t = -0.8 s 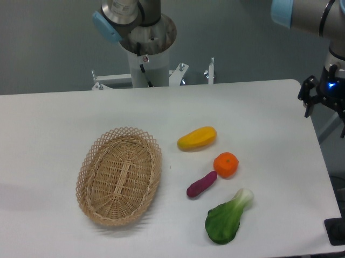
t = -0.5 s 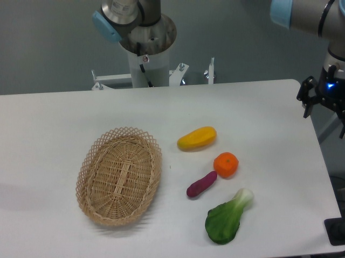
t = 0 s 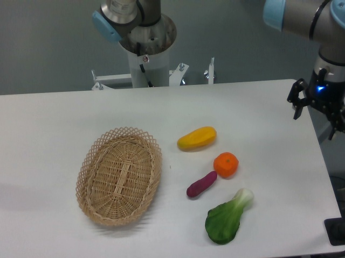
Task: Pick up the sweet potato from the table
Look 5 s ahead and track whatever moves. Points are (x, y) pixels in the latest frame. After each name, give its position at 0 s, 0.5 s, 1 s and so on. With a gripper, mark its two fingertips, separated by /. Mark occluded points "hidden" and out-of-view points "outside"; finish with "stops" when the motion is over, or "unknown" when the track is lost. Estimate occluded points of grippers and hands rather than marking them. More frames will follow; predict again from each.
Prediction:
purple sweet potato: (202, 184) (202, 184) (202, 184) (202, 184) (202, 184) (202, 184) (208, 184) (223, 184) (241, 180) (281, 155) (291, 146)
gripper: (331, 135)/(299, 117) (308, 150)/(275, 132) (253, 162)/(224, 146) (224, 174)/(198, 160) (219, 180)/(195, 166) (221, 185)/(197, 171) (213, 183)/(207, 179) (221, 188)/(217, 186) (250, 175)/(246, 173) (299, 145)/(294, 142) (303, 141)/(298, 138)

